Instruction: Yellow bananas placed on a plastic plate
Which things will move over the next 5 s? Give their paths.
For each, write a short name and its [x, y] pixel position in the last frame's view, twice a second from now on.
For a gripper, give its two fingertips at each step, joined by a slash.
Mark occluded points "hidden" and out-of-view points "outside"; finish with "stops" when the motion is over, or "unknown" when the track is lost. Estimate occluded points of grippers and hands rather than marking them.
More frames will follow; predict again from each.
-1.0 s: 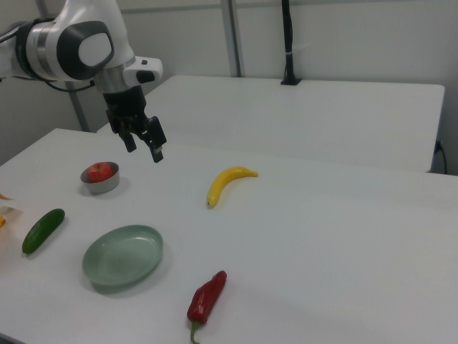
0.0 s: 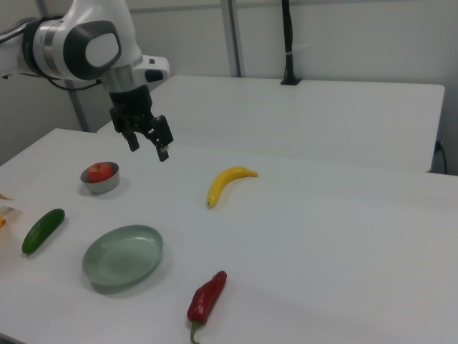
yellow banana: [227, 179] [227, 179] [227, 179] [227, 179] [227, 179] [227, 179] [223, 178] [206, 174] [188, 171] [170, 180] [148, 210]
gripper: [163, 159]/[136, 150] [163, 159]/[136, 150] [179, 156]/[153, 147] [205, 163]/[181, 153] [215, 172]/[192, 164] [223, 183]/[201, 177] [225, 191]/[210, 188] [225, 183]/[218, 181] [208, 158]/[200, 156] [143, 195]/[135, 193] [116, 224]/[106, 223]

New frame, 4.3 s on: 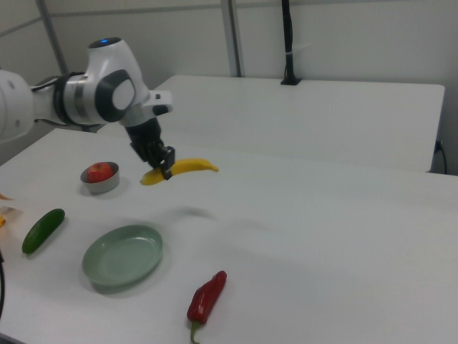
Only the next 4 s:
yellow banana: [178, 168] [157, 198] [136, 228] [118, 252] stops
gripper: [168, 178]/[161, 175] [120, 214]/[111, 214] [116, 230]/[104, 229] [124, 228]/[95, 227] [128, 208]/[99, 207] [147, 176]/[119, 173] [152, 157]/[127, 150] stops

